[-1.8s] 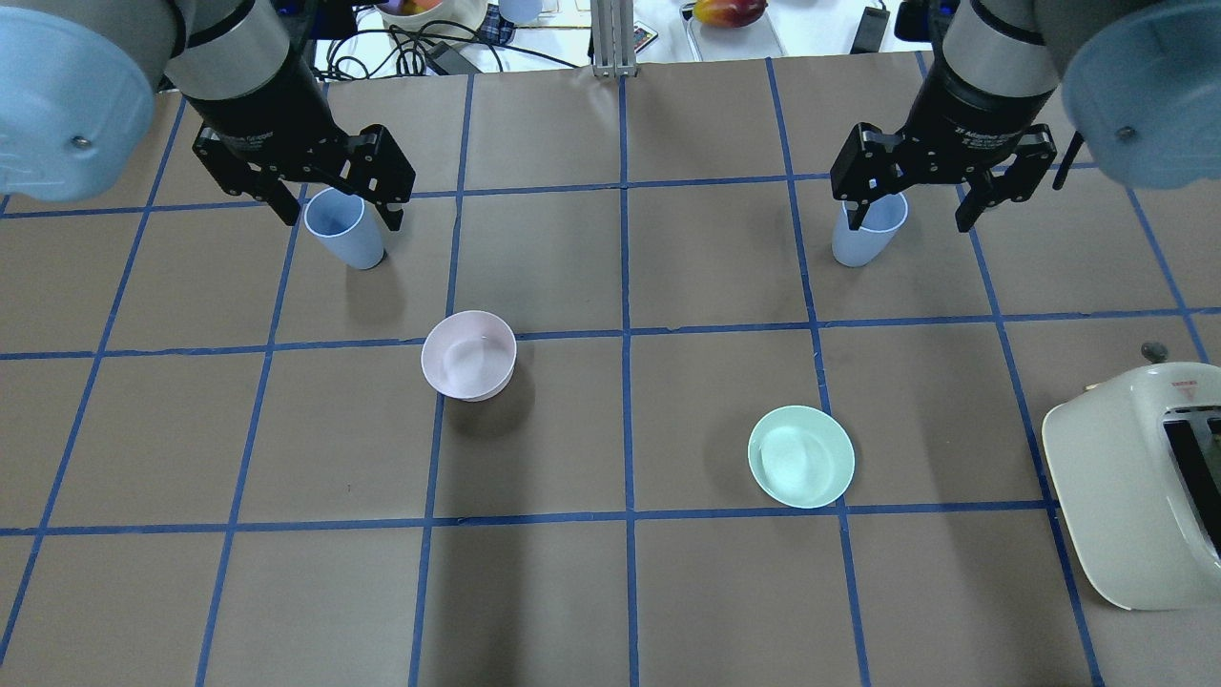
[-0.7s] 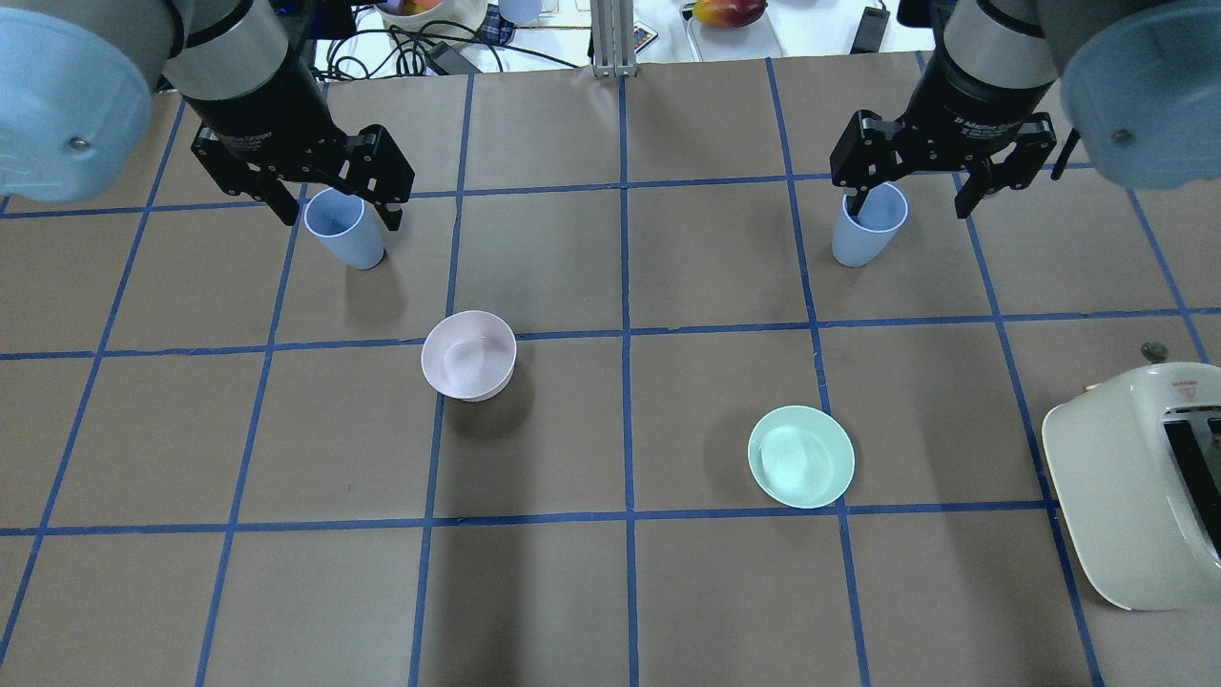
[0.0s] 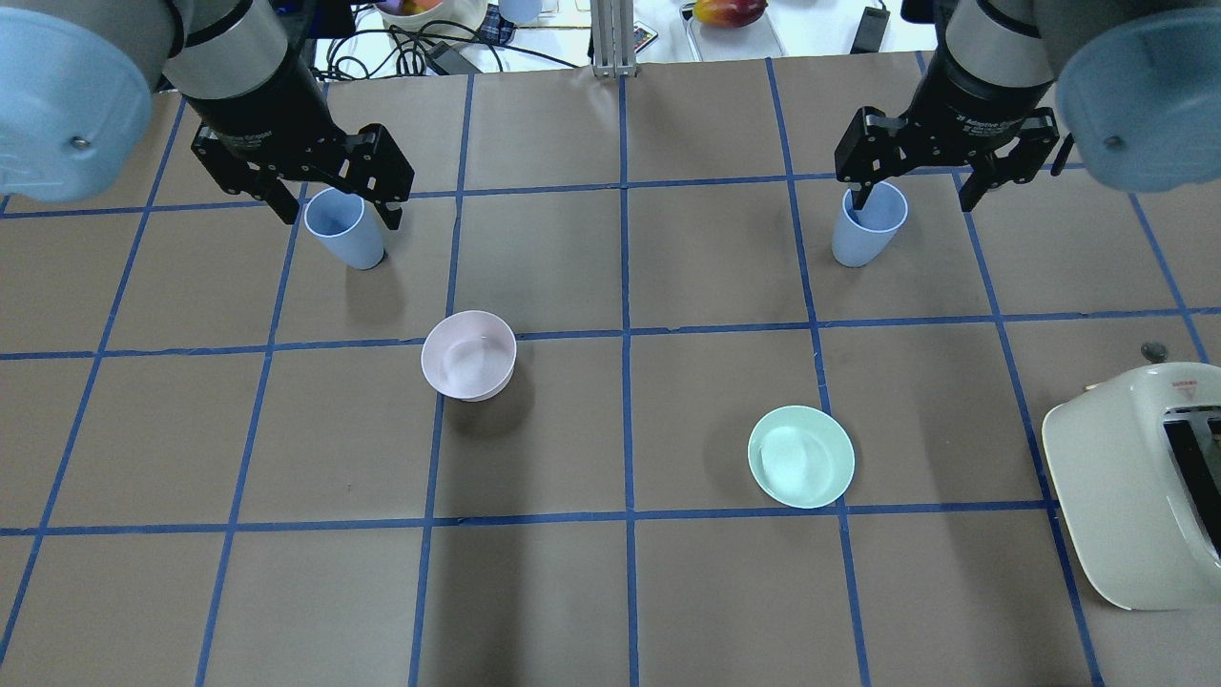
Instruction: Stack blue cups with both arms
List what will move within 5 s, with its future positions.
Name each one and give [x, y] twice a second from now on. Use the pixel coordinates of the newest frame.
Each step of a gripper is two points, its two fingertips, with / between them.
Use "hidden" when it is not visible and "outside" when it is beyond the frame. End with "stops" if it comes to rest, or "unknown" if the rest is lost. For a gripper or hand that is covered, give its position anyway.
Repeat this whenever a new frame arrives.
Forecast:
blue cup: [345, 227] [345, 227] [345, 227] [345, 227] [345, 227] [345, 227] [345, 227] [345, 227] [345, 227] [345, 227] [373, 202]
blue cup: [868, 223] [868, 223] [868, 223] [868, 223] [868, 223] [868, 223] [870, 223] [881, 215] [923, 201] [971, 208] [964, 208]
robot's left gripper: [300, 217]/[394, 221] [299, 216]/[393, 219] [299, 217]/[393, 220] [301, 216]/[395, 219] [303, 211]/[396, 213] [308, 211]/[398, 214] [344, 202]/[421, 211] [345, 194]/[408, 208] [346, 206]/[398, 219] [362, 220]/[378, 224] [387, 198]/[390, 199]
robot's right gripper: [859, 202]/[958, 204] [874, 201]/[970, 204] [890, 187]/[981, 188] [902, 165]/[982, 164] [887, 204]/[958, 201] [879, 222]/[943, 220] [892, 233]/[900, 233] [909, 217]/[913, 217] [958, 203]/[962, 203] [1006, 208]/[1011, 208] [999, 208]/[1003, 208]

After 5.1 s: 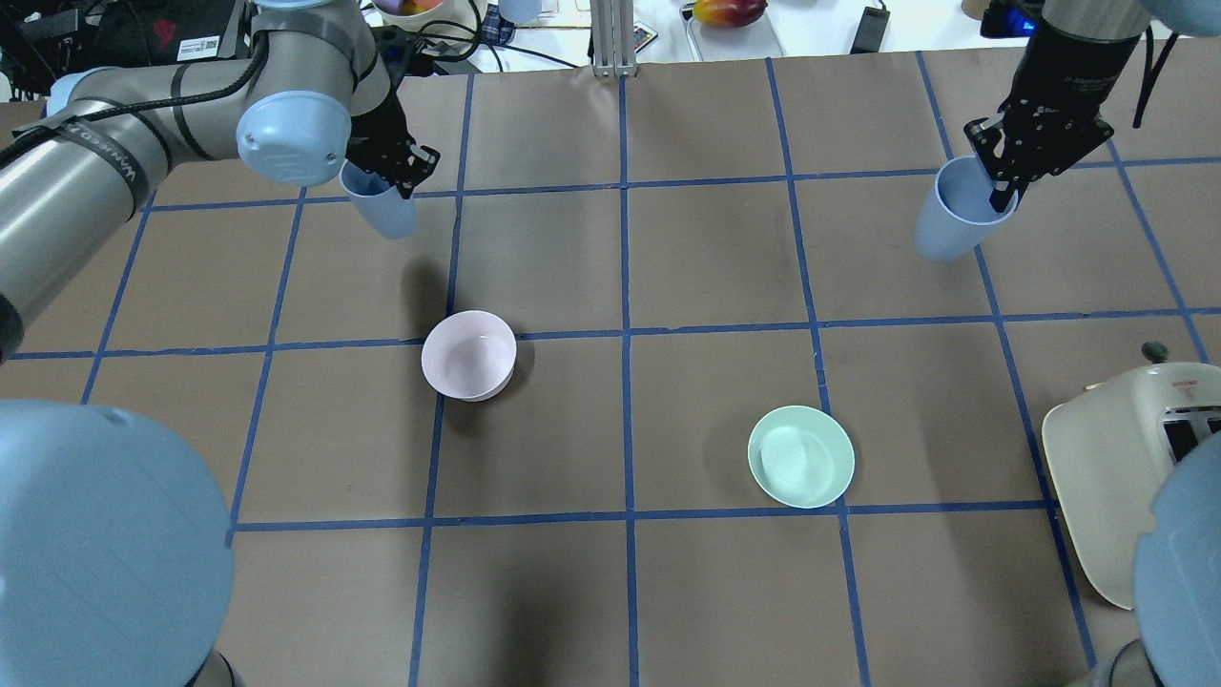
blue cup: [380, 197] [521, 214] [615, 267] [624, 278] [628, 271] stops
blue cup: [962, 208] [962, 208] [962, 208] [962, 208] [953, 204] [911, 186] [828, 179] [716, 208] [649, 225] [632, 222] [631, 224]
robot's left gripper: [406, 190]/[409, 191] [557, 205]/[561, 205] [648, 260]/[652, 261] [649, 271]/[652, 272] [622, 239]/[646, 245] [470, 180]/[553, 186] [313, 181]/[404, 188] [257, 216]/[351, 222] stops
robot's right gripper: [998, 208]/[1003, 208] [996, 209]/[1000, 209] [994, 210]/[999, 210] [994, 211]/[998, 211] [995, 206]/[1000, 206] [974, 191]/[979, 191] [863, 180]/[868, 180] [743, 212]/[748, 212] [680, 235]/[685, 236] [666, 226]/[671, 226] [664, 228]/[668, 229]

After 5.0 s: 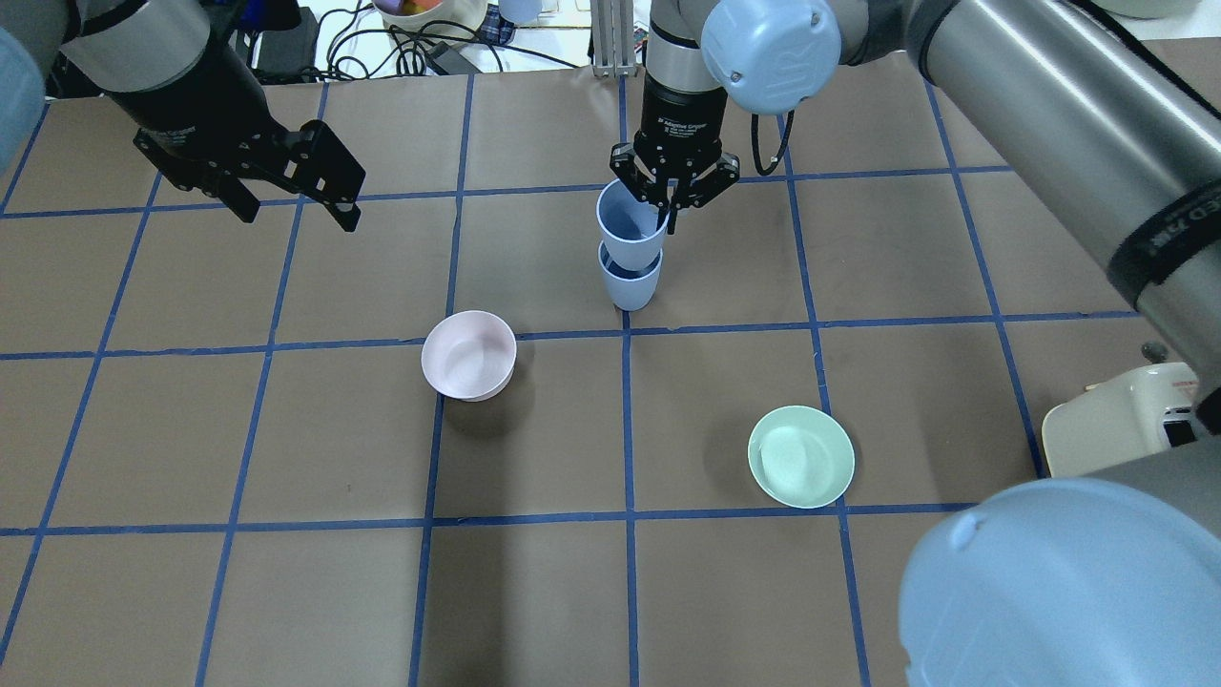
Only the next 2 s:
robot's right gripper: [664, 228]/[669, 229] [661, 230]/[668, 231] [653, 190]/[721, 196] [787, 143]/[873, 146] [863, 210]/[956, 213]

